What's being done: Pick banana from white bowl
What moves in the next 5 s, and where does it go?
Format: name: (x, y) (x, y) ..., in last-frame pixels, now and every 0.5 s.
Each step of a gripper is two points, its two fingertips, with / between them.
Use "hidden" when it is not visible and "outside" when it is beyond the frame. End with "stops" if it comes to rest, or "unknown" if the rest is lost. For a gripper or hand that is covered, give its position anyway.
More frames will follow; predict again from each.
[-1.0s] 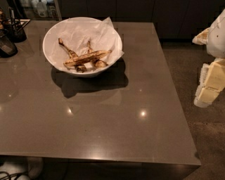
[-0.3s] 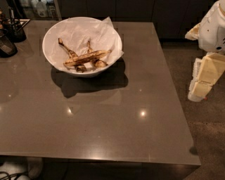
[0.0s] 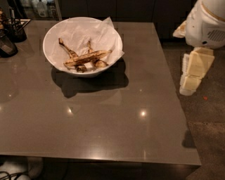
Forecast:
robot gripper with yellow fingers: (186, 93)/(174, 35) (171, 84)/(159, 31) (165, 77)/(153, 25) (147, 58)/(134, 11) (134, 51)/(120, 8) (123, 51)/(109, 9) (111, 53)/(98, 15) (109, 54)/(95, 15) (105, 57)/(91, 19) (101, 60)/(90, 27) (97, 64)/(88, 35)

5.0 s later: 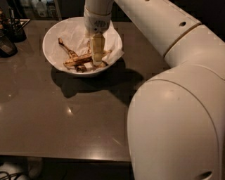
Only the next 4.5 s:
overripe brown banana: (87, 58) (87, 58) (87, 58) (87, 58) (87, 58) (90, 53) (91, 48) (89, 48) (88, 49) (84, 50)
robot gripper with yellow fingers: (97, 64)/(88, 35) (96, 67)/(89, 40) (96, 70)/(89, 46) (94, 66)/(90, 49) (93, 63)/(91, 53) (95, 60)/(93, 49) (97, 57)/(95, 45) (95, 58)/(94, 46) (93, 58)/(92, 46) (90, 60)/(90, 47)

